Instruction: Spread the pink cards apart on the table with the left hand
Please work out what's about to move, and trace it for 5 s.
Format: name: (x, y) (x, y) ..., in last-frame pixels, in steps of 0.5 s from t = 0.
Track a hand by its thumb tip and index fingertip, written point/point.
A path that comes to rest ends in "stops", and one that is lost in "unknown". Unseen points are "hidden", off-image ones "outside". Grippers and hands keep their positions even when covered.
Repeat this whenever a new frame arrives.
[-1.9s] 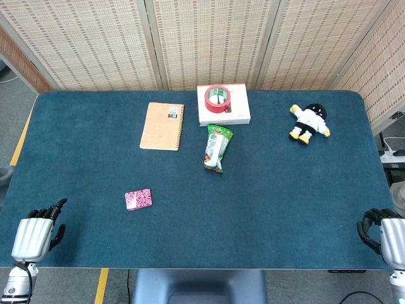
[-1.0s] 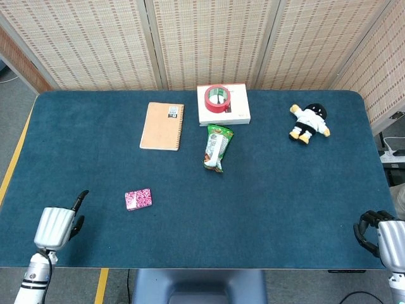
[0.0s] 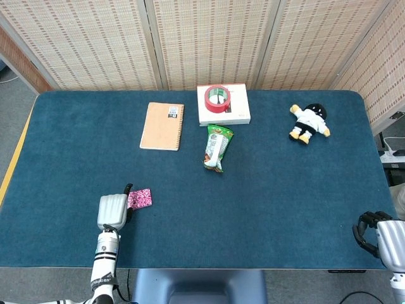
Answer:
pink patterned cards: (139, 199) (139, 199) (139, 199) (139, 199) (139, 199) (139, 199) (139, 199) (139, 199) (111, 194) (91, 192) (93, 194)
left robot hand: (131, 208)/(131, 185) (134, 208)/(136, 188) (138, 208)/(140, 189) (138, 208)/(141, 188) (137, 208)/(140, 189) (137, 208)/(140, 189) (137, 208)/(140, 189) (137, 208)/(139, 189) (112, 203)/(113, 184) (91, 201)/(92, 180) (96, 203)/(96, 179)

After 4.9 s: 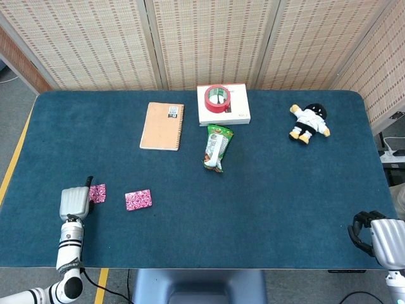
left robot hand: (92, 202)/(91, 177) (115, 208)/(117, 184) (134, 211)/(137, 188) (133, 210)/(137, 187) (133, 209)/(136, 187) (135, 208)/(138, 187) (137, 208)/(139, 187) (139, 207)/(141, 188) (138, 207)/(140, 187) stops

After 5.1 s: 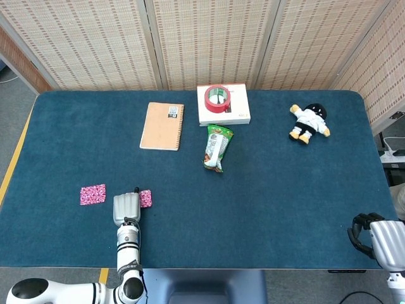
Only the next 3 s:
pink patterned cards: (139, 199) (139, 199) (124, 201) (93, 214) (86, 222) stops
left robot hand: (137, 208)/(137, 189) (137, 208)/(139, 189) (121, 211)/(123, 190) (92, 225)/(91, 204) (85, 232)/(85, 212) (87, 234)/(87, 213) (87, 235)/(88, 212)

